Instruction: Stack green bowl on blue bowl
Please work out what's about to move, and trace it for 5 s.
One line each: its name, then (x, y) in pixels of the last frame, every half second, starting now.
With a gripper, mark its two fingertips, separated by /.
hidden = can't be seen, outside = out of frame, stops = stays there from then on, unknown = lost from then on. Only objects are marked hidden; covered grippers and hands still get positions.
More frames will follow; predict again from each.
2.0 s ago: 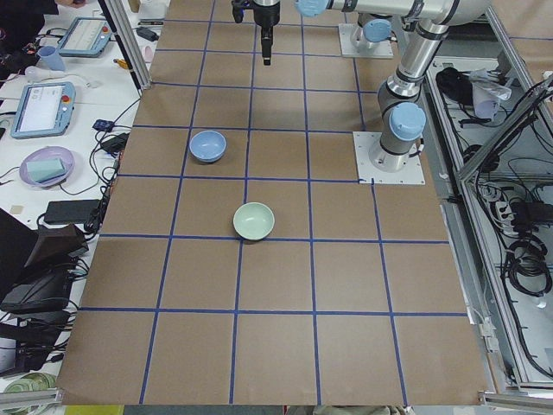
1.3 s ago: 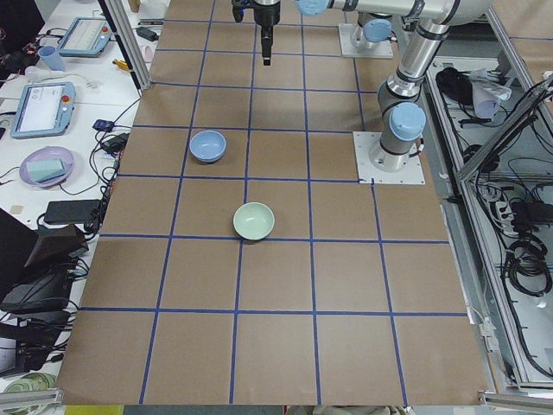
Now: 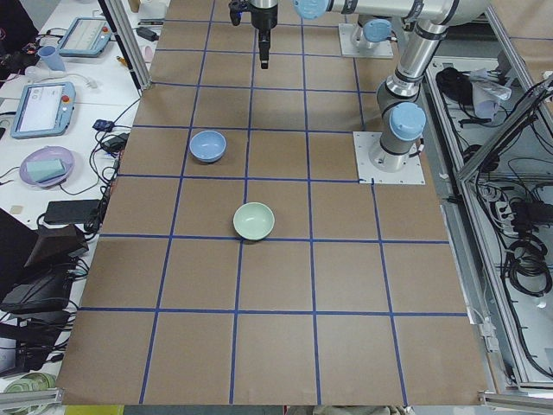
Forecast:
robot's left gripper: (264, 70)/(264, 53) (257, 108)/(255, 89) (254, 157)/(252, 134) (250, 200)/(250, 175) (247, 231)/(249, 205) (245, 248)/(247, 223) (251, 249)/(254, 226) (252, 248)/(255, 227) (250, 245)/(253, 228) (251, 243)/(253, 230) (251, 238)/(251, 235)

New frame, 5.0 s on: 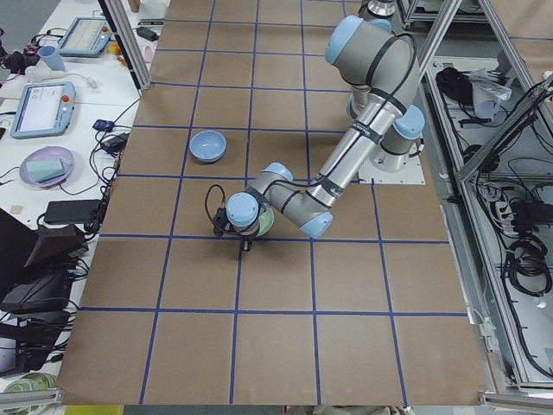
green bowl: (253, 220) (250, 216) (246, 207) (236, 188) (221, 160) (207, 135) (200, 128) (201, 134) (203, 139) stops
robot's left gripper: (251, 238)/(251, 235) (248, 237)/(249, 234) (244, 231)/(245, 229) (230, 205)/(230, 203) (216, 178)/(217, 176) (204, 150)/(204, 148) (200, 145)/(199, 143) (200, 150)/(200, 148) (203, 154)/(203, 152) (204, 156)/(204, 150) (203, 158)/(202, 136)

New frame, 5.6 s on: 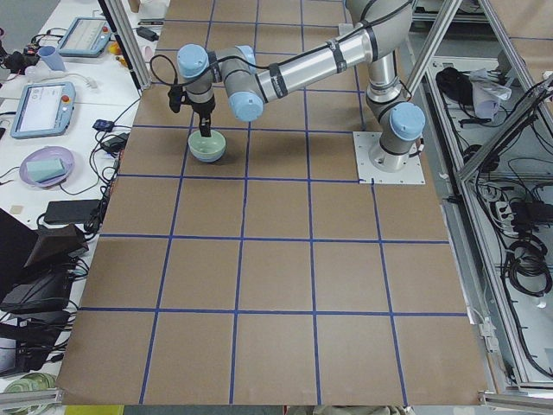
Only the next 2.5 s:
robot's left gripper: (209, 135)/(210, 114) (226, 101)/(227, 80) (242, 74)/(245, 56) (256, 61)/(259, 43) (262, 62)/(264, 44) (263, 65)/(266, 47)

